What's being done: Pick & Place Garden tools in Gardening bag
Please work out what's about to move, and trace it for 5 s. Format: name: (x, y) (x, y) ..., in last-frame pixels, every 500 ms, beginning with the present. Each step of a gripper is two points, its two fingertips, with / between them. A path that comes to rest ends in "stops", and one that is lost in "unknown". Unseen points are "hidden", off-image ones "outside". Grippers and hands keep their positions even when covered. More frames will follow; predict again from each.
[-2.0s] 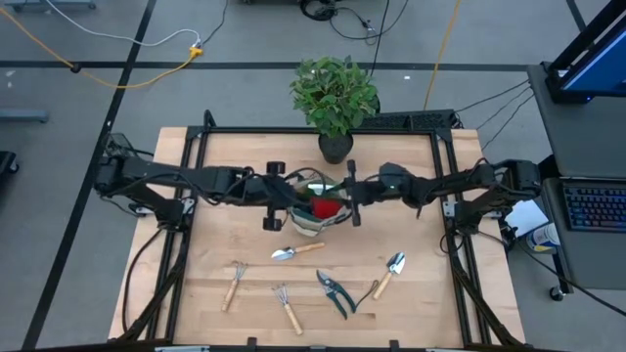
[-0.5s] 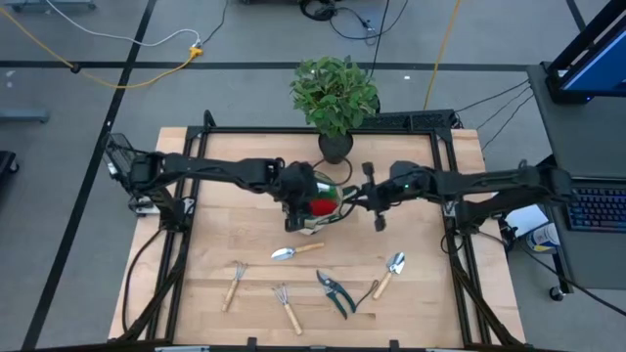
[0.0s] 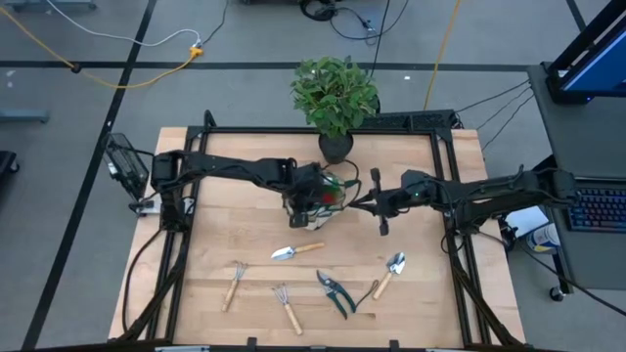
green spray bottle: (326, 187) (317, 185) (313, 185) stops
robot's left gripper: (307, 215)/(307, 215) (310, 203)/(310, 205) (294, 201)/(293, 210) (253, 211)/(254, 220) (232, 255)/(238, 262) (248, 254)/(252, 261) (254, 251)/(257, 259) (266, 246)/(268, 255) (295, 246)/(297, 254) (301, 245)/(302, 253) (301, 248)/(302, 256)
robot's right gripper: (349, 205)/(349, 205) (349, 206)/(349, 205) (352, 226)/(350, 217) (357, 237)/(354, 228) (361, 237)/(358, 227) (358, 226)/(357, 216) (355, 230)/(353, 221) stops

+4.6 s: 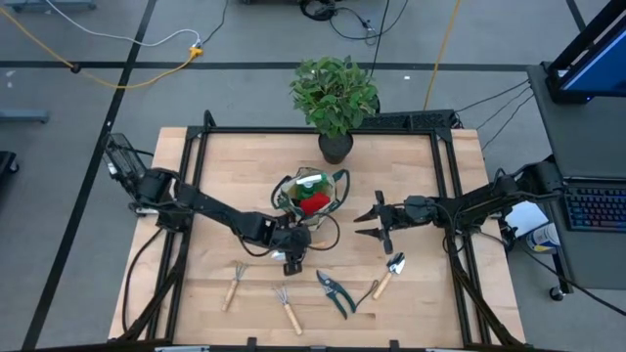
canvas gardening bag: (310, 198) (312, 202) (315, 206) (316, 209) stops
narrow wooden-handled trowel: (297, 251) (296, 252) (294, 253) (293, 253) (294, 248) (301, 230) (313, 212) (318, 210) stops
red cloth item: (314, 203) (314, 208) (315, 212) (316, 215) stops
green spray bottle: (309, 186) (312, 190) (316, 195) (319, 198) (320, 200) (320, 200) (320, 200) (322, 199) stops
robot's left gripper: (302, 246)/(303, 254) (300, 248)/(301, 256) (300, 249)/(300, 257) (298, 252)/(297, 260) (298, 254)/(298, 257) (304, 232)/(304, 236) (330, 208)/(329, 212) (328, 209)/(327, 213) (328, 214)/(326, 218) (331, 210)/(329, 214) (332, 209)/(330, 213)
robot's right gripper: (355, 231)/(354, 222) (355, 231)/(354, 222) (355, 231)/(354, 222) (355, 231)/(353, 222) (355, 231)/(353, 222) (355, 231)/(353, 222) (355, 231)/(353, 222) (352, 219)/(352, 209) (337, 217)/(334, 207) (340, 222)/(336, 212) (339, 218)/(338, 214)

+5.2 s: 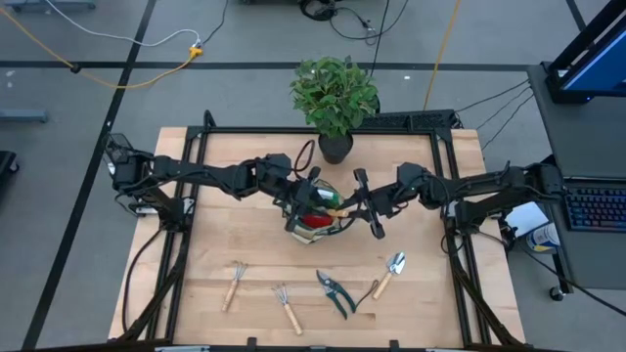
narrow wooden-handled trowel: (322, 210) (322, 207) (322, 208) (322, 211) (323, 214) (321, 220) (321, 223) (322, 223) (324, 221) hidden hidden
robot's left gripper: (332, 208)/(330, 213) (333, 201)/(330, 210) (320, 192)/(319, 201) (308, 219)/(305, 228) (310, 220)/(307, 230) (310, 226)/(309, 228) (315, 221)/(315, 221) stops
robot's right gripper: (339, 218)/(338, 214) (337, 213)/(336, 208) (334, 205)/(334, 201) (334, 203)/(334, 200) (328, 206)/(327, 202) (323, 212)/(322, 208) (323, 223)/(323, 220) (325, 228)/(324, 219) (333, 213)/(332, 200) (322, 212)/(322, 211) (330, 204)/(330, 204)

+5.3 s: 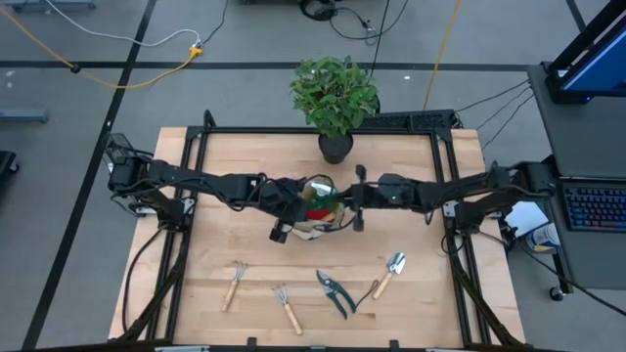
wide wooden-handled trowel: (389, 275) (389, 275) (389, 275) (389, 275) (382, 261) (375, 248) (364, 232) (334, 202) (326, 198) stops
robot's left gripper: (307, 219)/(307, 220) (308, 218)/(307, 223) (313, 217)/(312, 222) (309, 210)/(308, 215) (308, 219)/(307, 224) (308, 218)/(307, 224) (310, 214)/(309, 220) (309, 197)/(309, 203) (313, 189)/(313, 194) (310, 188)/(311, 196) (315, 186)/(316, 201)
robot's right gripper: (331, 198)/(331, 198) (339, 222)/(337, 214) (363, 269)/(355, 258) (384, 298)/(375, 290) (385, 285)/(378, 278) (377, 282)/(374, 279) (354, 219)/(355, 214) (325, 190)/(325, 186) (317, 196)/(317, 192) stops

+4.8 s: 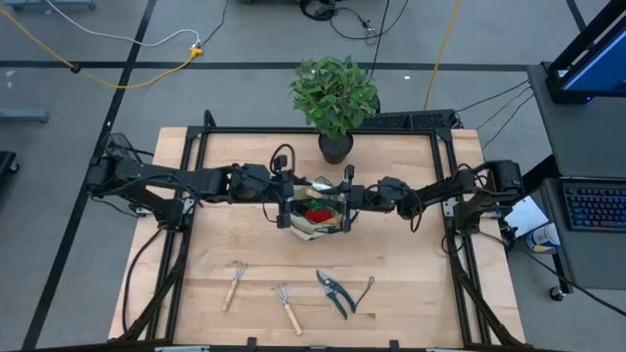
wide wooden-handled trowel: (325, 200) (325, 200) (324, 198) (314, 194) (300, 194) (303, 198) (300, 199) (300, 201) (292, 205) stops
robot's left gripper: (312, 183)/(313, 198) (318, 186)/(318, 197) (321, 188)/(321, 193) (312, 186)/(313, 191) (300, 186)/(301, 191) (307, 188)/(307, 192) (306, 186)/(305, 190) (308, 192)/(307, 202) (305, 190)/(304, 202) (280, 193)/(280, 194) (283, 194)/(282, 201)
robot's right gripper: (316, 197)/(316, 193) (316, 196)/(316, 192) (316, 197)/(316, 192) (316, 200)/(317, 188) (316, 205)/(316, 193) (319, 225)/(317, 214) stops

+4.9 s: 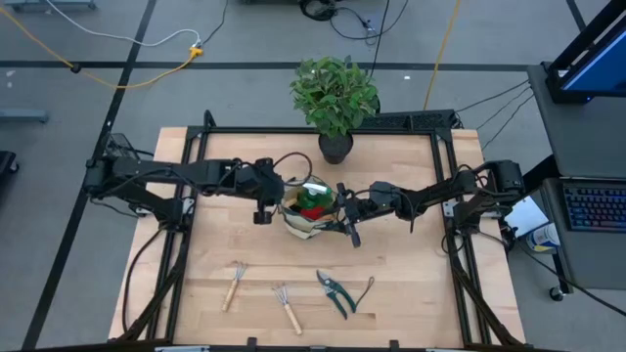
canvas gardening bag: (309, 208) (310, 208) (308, 207) (304, 206) (300, 205) stops
red cloth item: (311, 212) (312, 211) (310, 211) (305, 212) (301, 212) stops
green spray bottle: (314, 196) (313, 196) (311, 196) (309, 196) (306, 195) (302, 194) stops
robot's left gripper: (284, 192)/(284, 196) (285, 202)/(282, 210) (285, 203)/(284, 204) (279, 198)/(279, 198) (277, 197)/(277, 197) (276, 192)/(275, 201) (274, 195)/(276, 203) (270, 202)/(270, 204) (267, 197)/(267, 197) (273, 205)/(273, 205) (278, 207)/(278, 211)

